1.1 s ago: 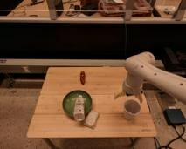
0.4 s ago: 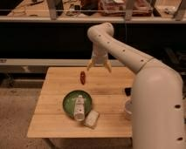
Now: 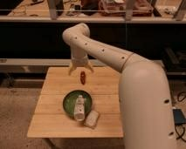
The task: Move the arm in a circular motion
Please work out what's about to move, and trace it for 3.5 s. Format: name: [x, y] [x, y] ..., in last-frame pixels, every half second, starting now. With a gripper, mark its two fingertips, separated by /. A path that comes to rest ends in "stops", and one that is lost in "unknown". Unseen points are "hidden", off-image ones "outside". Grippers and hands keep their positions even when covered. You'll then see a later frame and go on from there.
robot's right gripper: [92, 72]/[72, 75] [84, 82]/[63, 89] [96, 93]/[76, 103] [117, 95]/[96, 101] [134, 88]/[113, 87] [119, 73]/[99, 70] [95, 73]/[75, 73] [85, 82]/[64, 88]

